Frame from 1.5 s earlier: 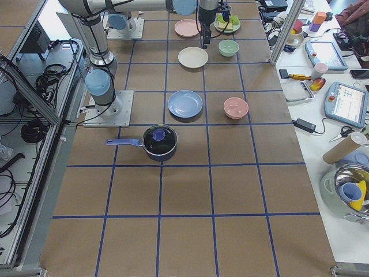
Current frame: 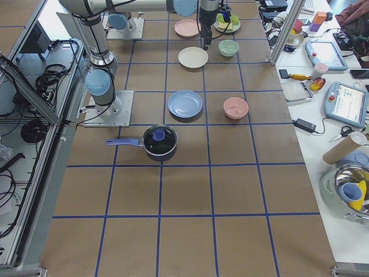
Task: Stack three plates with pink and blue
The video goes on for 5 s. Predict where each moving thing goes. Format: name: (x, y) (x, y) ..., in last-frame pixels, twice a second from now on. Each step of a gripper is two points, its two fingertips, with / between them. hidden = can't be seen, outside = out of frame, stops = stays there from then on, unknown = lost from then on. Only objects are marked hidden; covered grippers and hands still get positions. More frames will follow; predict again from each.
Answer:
robot's left gripper: outside outside outside outside (191, 1)/(193, 8) (185, 19)/(187, 26) (187, 26)/(189, 33) (187, 30)/(188, 37) (187, 34)/(188, 37) (188, 35)/(188, 35) (191, 32)/(191, 32)
robot's right gripper: (203, 38)/(205, 49) (204, 43)/(207, 54) (202, 64)/(204, 76) (196, 86)/(198, 98) (188, 99)/(191, 112) (183, 104)/(185, 116) (186, 108)/(188, 119) (189, 111)/(190, 120) (189, 113)/(191, 121) (190, 115)/(191, 121) (190, 116)/(191, 120)

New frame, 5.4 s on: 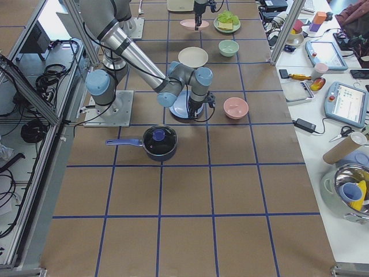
blue plate: (187, 104) (188, 104) (190, 104) (192, 104) (195, 96) (198, 89) (200, 76) (201, 64) (201, 56) (199, 51) (198, 50)
pink plate: (194, 24) (194, 33) (194, 42) (193, 51) (193, 54) stops
robot's left gripper: (197, 29)/(197, 29) (198, 43)/(198, 43) (197, 53)/(197, 53) (195, 58)/(195, 59) (195, 57)/(195, 61) (198, 33)/(201, 42) (198, 4)/(203, 11) outside outside outside outside
robot's right gripper: (190, 117)/(190, 119) (190, 118)/(190, 119) (194, 116)/(194, 117) (195, 114)/(195, 115) (197, 108)/(197, 109) (200, 101)/(200, 102) (201, 88)/(201, 88) (202, 73)/(202, 74) (200, 64)/(200, 64) (197, 58)/(197, 59) (195, 56)/(195, 56)

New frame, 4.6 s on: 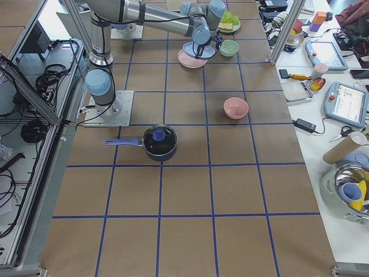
blue plate: (199, 50) (197, 50) (196, 50) (194, 50) (193, 50) (193, 52) stops
robot's right gripper: (196, 58)/(196, 58) (194, 56)/(194, 57) (193, 58)/(193, 58) (192, 57)/(192, 58) (190, 58)/(190, 58) (189, 59)/(189, 60) (191, 57)/(190, 61) (197, 52)/(195, 59) (203, 45)/(202, 53) (203, 44)/(203, 52) (199, 43)/(199, 51)

